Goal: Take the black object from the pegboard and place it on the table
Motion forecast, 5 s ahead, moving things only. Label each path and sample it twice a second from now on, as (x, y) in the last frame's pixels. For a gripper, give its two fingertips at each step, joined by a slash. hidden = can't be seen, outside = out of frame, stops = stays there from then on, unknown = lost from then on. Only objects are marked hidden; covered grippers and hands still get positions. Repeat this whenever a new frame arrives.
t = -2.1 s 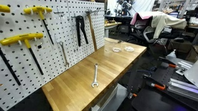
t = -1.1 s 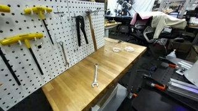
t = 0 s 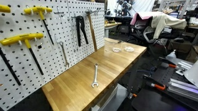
gripper: outside (106, 6)/(89, 3) (106, 5)/(89, 2) (106, 5)/(90, 3) (99, 11)/(84, 11) (92, 15)/(77, 15) (90, 16)/(76, 16) (93, 19)/(79, 19) (88, 29)/(76, 30) (85, 34)/(72, 35) (84, 33)/(71, 34)

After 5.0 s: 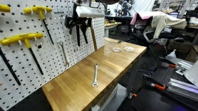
gripper: (84, 33)/(71, 34) (87, 36)/(75, 37) (88, 35)/(76, 37) (87, 32)/(76, 34) (87, 33)/(76, 35) (84, 35)/(76, 36) (82, 35)/(76, 36) (82, 35)/(77, 36) (85, 35)/(80, 36) stops

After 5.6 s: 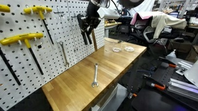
black crimping pliers: (84, 28) (85, 28) (84, 28) (85, 29) (85, 28) (87, 26) (90, 26) (98, 36) (105, 47) (111, 54) (110, 56)
gripper: (88, 34)/(83, 35) (89, 33)/(84, 34) (89, 34)/(83, 34) (89, 34)/(84, 35) (89, 34)/(84, 34) (92, 32)/(86, 32) (93, 30)/(88, 30) (102, 38)/(96, 38) (111, 48)/(105, 48) (116, 61)/(110, 61) (110, 61)/(103, 60)

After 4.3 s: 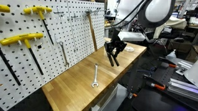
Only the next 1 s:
black crimping pliers: (111, 53) (110, 56) (110, 58)
gripper: (115, 57)/(109, 57) (112, 62)/(106, 62) (110, 59)/(100, 58)

